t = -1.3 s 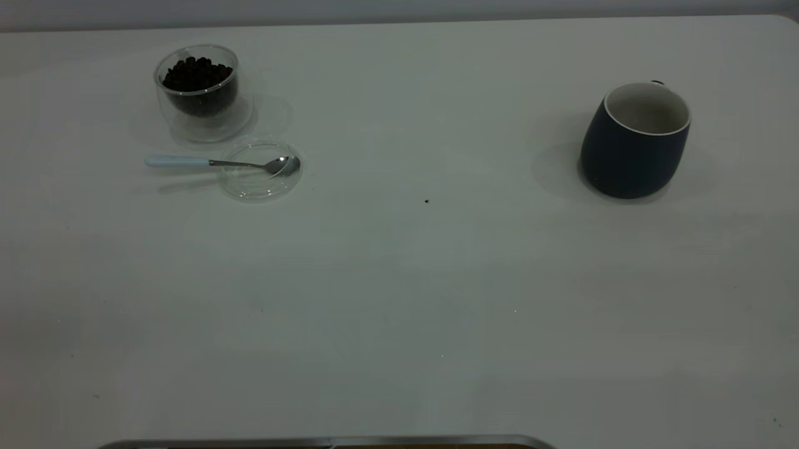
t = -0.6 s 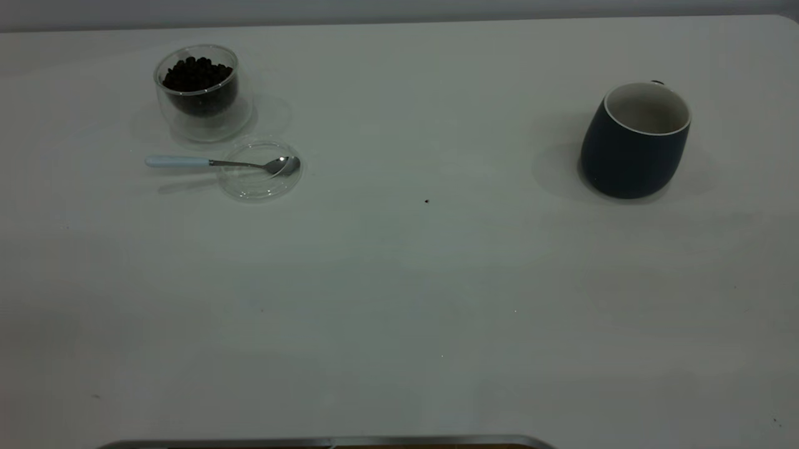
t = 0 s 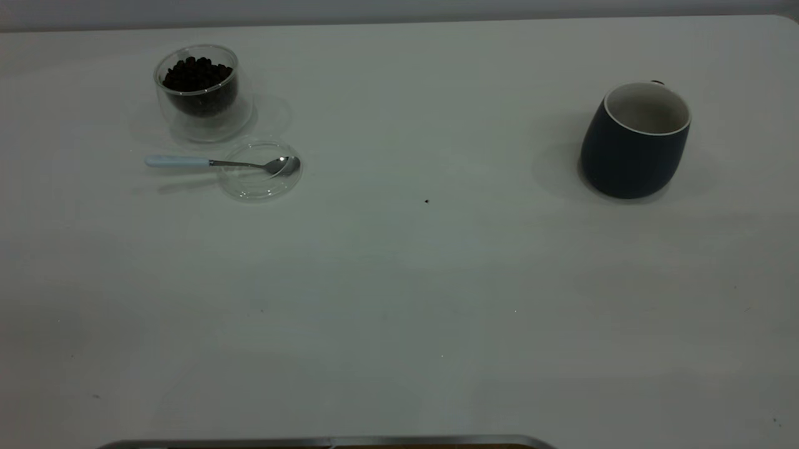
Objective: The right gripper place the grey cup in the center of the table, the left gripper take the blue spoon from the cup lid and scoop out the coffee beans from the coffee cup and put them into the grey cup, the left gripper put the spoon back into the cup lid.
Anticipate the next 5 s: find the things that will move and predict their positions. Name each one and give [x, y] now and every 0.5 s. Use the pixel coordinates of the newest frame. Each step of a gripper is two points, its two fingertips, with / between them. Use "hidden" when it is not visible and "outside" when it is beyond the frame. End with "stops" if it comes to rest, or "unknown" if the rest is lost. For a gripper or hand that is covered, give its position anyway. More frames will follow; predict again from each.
dark grey mug: [634, 138] [634, 138] [634, 138] [634, 138] [634, 138] [634, 138] [634, 138] [578, 137] [516, 135] [454, 134] [423, 132]
robot's right gripper: outside outside outside outside outside outside [765, 151]/[784, 104] [691, 161]/[700, 120] [589, 171]/[591, 127] [503, 169]/[509, 122] [468, 116]/[491, 72]

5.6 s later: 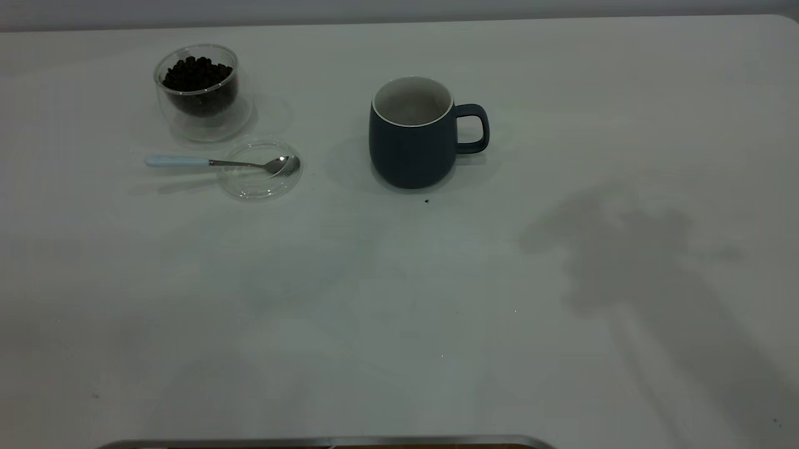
robot's left gripper: outside outside outside outside outside outside outside outside outside outside [17, 22]/outside

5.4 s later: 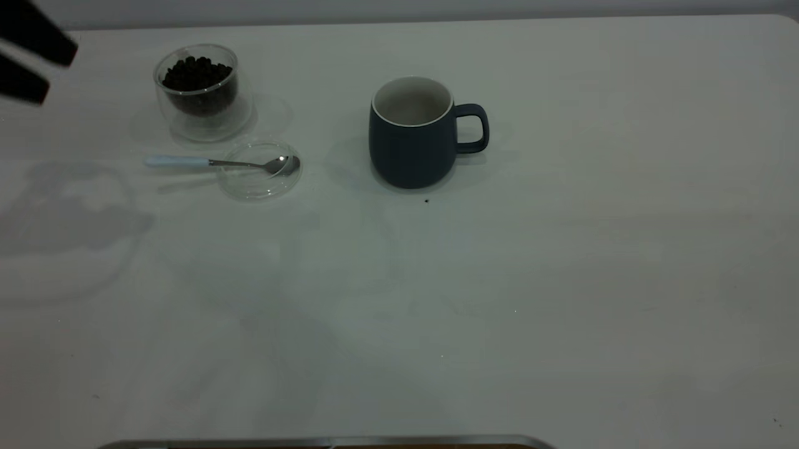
blue-handled spoon: [225, 163] [225, 163] [225, 163] [225, 163] [225, 163] [225, 161] [216, 152] [193, 118] [140, 50] [96, 27] [106, 33]
robot's left gripper: [57, 98]/[85, 61] [70, 170]/[93, 138] [115, 175]/[132, 146] [167, 175]/[180, 147] [183, 178]/[194, 149] [187, 168]/[191, 156] [182, 168]/[184, 162] [151, 131]/[153, 125] [80, 1]/outside [45, 12]/[52, 9] [70, 24]/[76, 22]

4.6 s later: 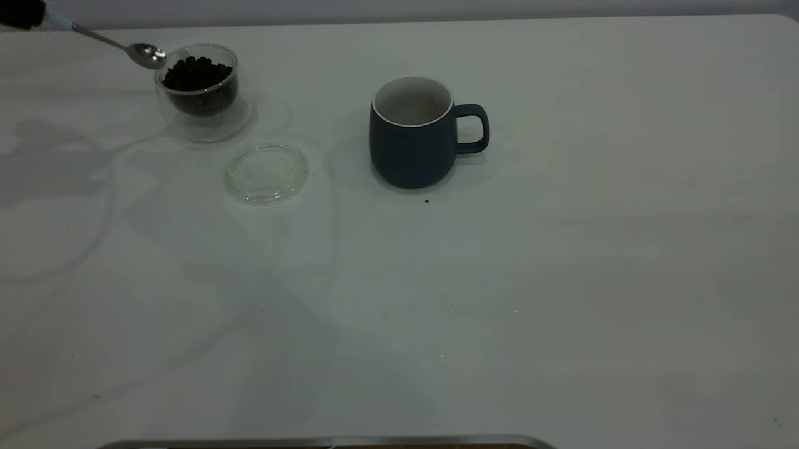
blue-handled spoon: [90, 34] [112, 33] [131, 59] [145, 77] [148, 72] [153, 56] [157, 54] [136, 59] [144, 62] [194, 62] [251, 60]
spoonful of coffee beans: [200, 80] [200, 80] [200, 80] [200, 80] [204, 77] [212, 63] [216, 62] [198, 66] [209, 68] [261, 68] [321, 65]
robot's left gripper: [48, 20]/[55, 17] [74, 22]/[80, 19] [96, 54]/[102, 52] [114, 73]/[120, 68] [117, 72]/[122, 64] [124, 50]/[128, 41] [126, 53]/[130, 44] [88, 54]/[91, 44] [92, 74]/[92, 64] [114, 59]/[114, 49] [221, 69]/[222, 58]

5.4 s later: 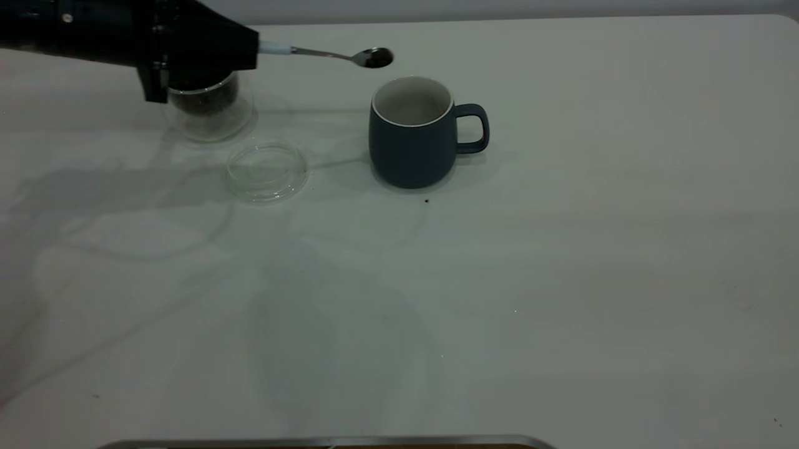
blue-handled spoon: [307, 52] [337, 48] [341, 48] [306, 47] [223, 80] [165, 120] [179, 150] [211, 155] [227, 156] [230, 162] [231, 167]
spoonful of coffee beans: [380, 57] [405, 56] [407, 70] hidden hidden hidden hidden hidden hidden hidden hidden
robot's left gripper: [273, 58]/[275, 48] [295, 55]/[297, 48] [313, 54]/[316, 53] [259, 42]/[260, 35] [186, 96]/[187, 87] [112, 140]/[112, 131] [158, 160]/[160, 152] [185, 162]/[189, 155] [195, 163]/[199, 155] [195, 176]/[209, 156] [157, 163]/[187, 143]

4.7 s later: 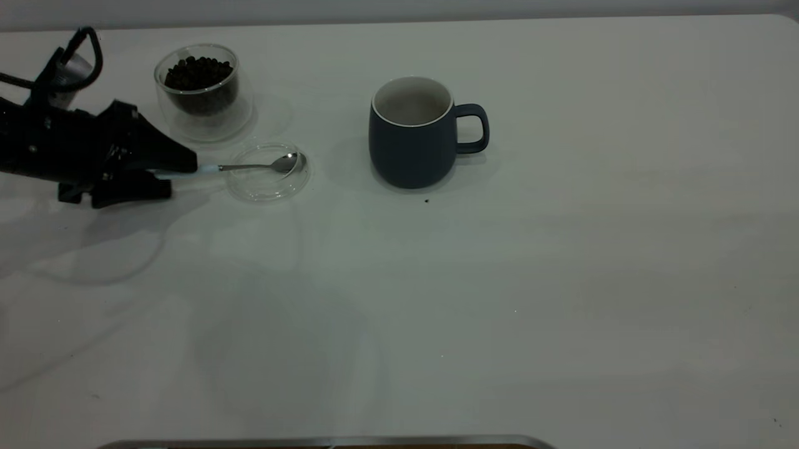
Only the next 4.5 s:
robot's left gripper: [180, 191]/[206, 165] [115, 77]/[148, 59] outside outside outside outside outside outside outside outside

